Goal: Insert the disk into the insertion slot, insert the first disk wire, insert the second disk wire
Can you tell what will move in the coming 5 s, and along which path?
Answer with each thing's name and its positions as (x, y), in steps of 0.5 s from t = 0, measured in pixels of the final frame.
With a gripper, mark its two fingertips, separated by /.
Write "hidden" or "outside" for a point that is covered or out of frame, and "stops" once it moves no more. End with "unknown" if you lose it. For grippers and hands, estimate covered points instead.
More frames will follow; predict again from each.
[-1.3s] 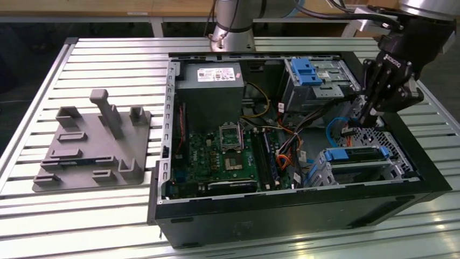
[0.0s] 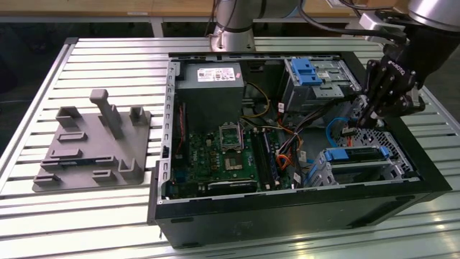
black disk power connector with red and orange wires: (357, 127) (357, 128) (358, 129) (358, 130) (358, 131) (359, 131) (360, 134) (361, 136) stops
gripper: (364, 124)/(365, 126) (365, 125)/(366, 128) (364, 128)/(366, 131) (367, 130)/(369, 133) (367, 131)/(369, 134) (367, 132)/(369, 134) (369, 135)/(371, 138) (372, 137)/(374, 141) stops

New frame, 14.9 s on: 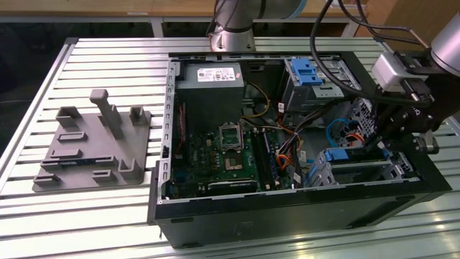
gripper: (370, 149)/(372, 152) (370, 149)/(371, 153) (370, 143)/(376, 154) (375, 133)/(382, 146) (382, 122)/(389, 136) (383, 120)/(391, 134) (383, 120)/(391, 134) (383, 120)/(391, 134) (383, 120)/(391, 133) (379, 114)/(386, 127) (376, 112)/(384, 125)

